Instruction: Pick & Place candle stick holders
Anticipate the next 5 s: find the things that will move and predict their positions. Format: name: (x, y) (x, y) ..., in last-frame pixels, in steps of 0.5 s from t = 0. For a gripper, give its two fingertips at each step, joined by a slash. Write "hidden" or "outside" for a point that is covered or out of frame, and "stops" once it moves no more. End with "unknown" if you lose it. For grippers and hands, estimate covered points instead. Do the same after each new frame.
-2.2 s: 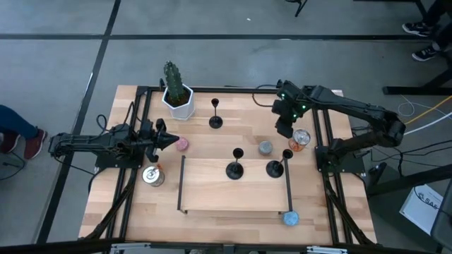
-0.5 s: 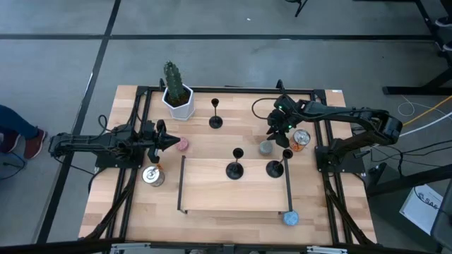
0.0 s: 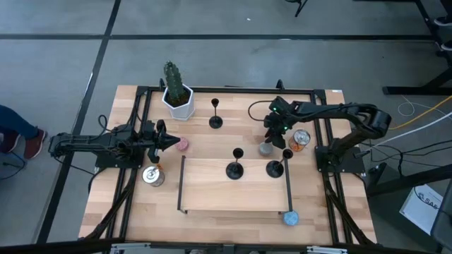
small grey candle: (266, 148) (262, 156) (262, 158) stops
robot's left gripper: (180, 140)/(180, 140) (180, 140)/(180, 140) (180, 140)/(180, 140) (181, 138)/(181, 139) (182, 135)/(182, 136) (181, 150)/(181, 150) (180, 167)/(180, 167) (177, 190)/(177, 190) (179, 201)/(179, 201) (181, 207)/(181, 207) (182, 206)/(182, 206)
robot's right gripper: (265, 142)/(265, 138) (276, 146)/(276, 142) (268, 140)/(268, 135) (271, 132)/(271, 129) (279, 122)/(280, 119) (288, 130)/(288, 127) (297, 152)/(295, 149) (303, 176)/(300, 173) (308, 195)/(304, 192) (296, 199)/(293, 195) (288, 195)/(286, 191)

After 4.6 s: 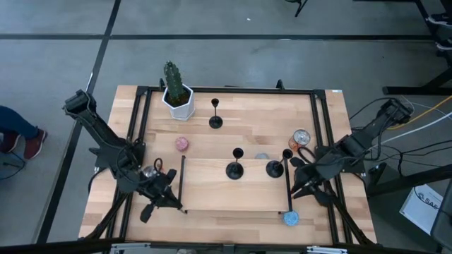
robot's left gripper: (182, 207)/(182, 207) (182, 204)/(182, 204) (182, 202)/(182, 202) (183, 198)/(183, 198) (187, 191)/(187, 191) (182, 188)/(181, 188) (182, 207)/(182, 207) (185, 220)/(185, 220) (186, 208)/(186, 208) stops
robot's right gripper: (293, 198)/(291, 194) (287, 195)/(286, 191) (289, 193)/(288, 190) (289, 189)/(288, 187) (286, 184)/(285, 182) (284, 179)/(283, 177) (284, 180)/(284, 177) (284, 180)/(284, 177) (284, 181)/(284, 178) (302, 215)/(300, 212) (290, 220)/(289, 217)

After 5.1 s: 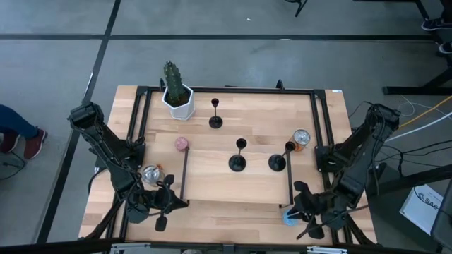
wooden shelf with black frame: (237, 176) (236, 173) (235, 167) (233, 159) (232, 153) stops
black candlestick holder: (238, 157) (237, 152) (236, 146) (233, 136) (232, 130) stops
black candlestick holder: (281, 157) (279, 152) (278, 147) (275, 136) (273, 130) stops
robot's left gripper: (188, 205)/(188, 205) (189, 202)/(189, 202) (188, 193)/(188, 193) (186, 183)/(186, 183) (185, 177)/(185, 177) (183, 189)/(183, 189) (179, 191)/(179, 191) (182, 163)/(182, 163) (190, 148)/(190, 148) (191, 131)/(191, 131) (192, 127)/(192, 127)
robot's right gripper: (288, 218)/(288, 215) (287, 205)/(287, 202) (284, 199)/(284, 196) (280, 187)/(280, 184) (279, 179)/(279, 177) (280, 197)/(280, 194) (284, 202)/(282, 199) (296, 173)/(295, 170) (295, 174)/(294, 171) (291, 168)/(291, 165) (285, 158)/(285, 155)

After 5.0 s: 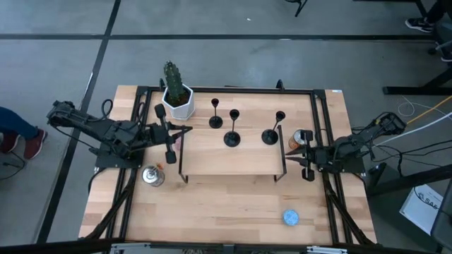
robot's left gripper: (192, 127)/(192, 127) (192, 127)/(192, 127) (192, 128)/(192, 128) (192, 126)/(192, 126) (192, 123)/(192, 123) (192, 123)/(192, 123) (190, 117)/(190, 118) (187, 112)/(190, 119) (187, 110)/(190, 116) (190, 101)/(193, 106) (190, 91)/(193, 96)
robot's right gripper: (285, 158)/(285, 155) (282, 151)/(282, 148) (284, 161)/(284, 158) (284, 161)/(284, 158) (283, 155)/(283, 152) (282, 151)/(282, 148) (281, 145)/(281, 142) (287, 139)/(287, 136) (296, 123)/(297, 120) (302, 116)/(303, 113) (302, 116)/(303, 113)

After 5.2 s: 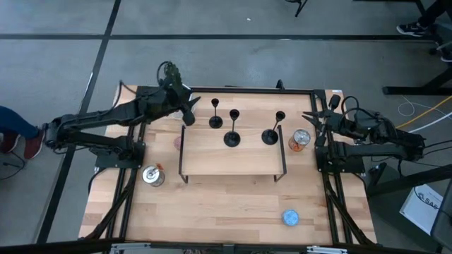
black candlestick holder: (215, 115) (215, 115) (215, 115) (215, 115) (215, 115) (214, 114) (213, 111) (209, 102) (201, 96) (201, 109) (198, 132)
robot's left gripper: (196, 90)/(200, 97) (204, 94)/(211, 105) (209, 103)/(215, 114) (213, 102)/(219, 113) (215, 104)/(218, 109) (216, 106)/(217, 107) (218, 104)/(218, 105) (213, 95)/(213, 95) (197, 85)/(197, 86) (200, 101)/(200, 102) (196, 123)/(196, 123)

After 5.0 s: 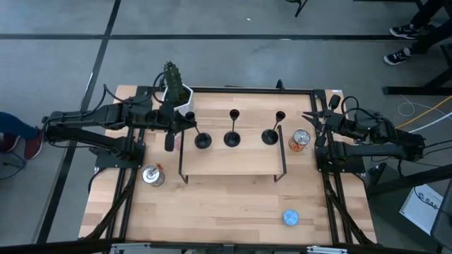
robot's left gripper: (196, 123)/(196, 123) (197, 122)/(197, 123) (196, 121)/(196, 122) (196, 119)/(196, 123) (194, 118)/(196, 125) (182, 120)/(183, 127) (169, 129)/(172, 134) (165, 136)/(168, 141) (170, 136)/(173, 141) (171, 139)/(173, 147) (169, 136)/(174, 148)

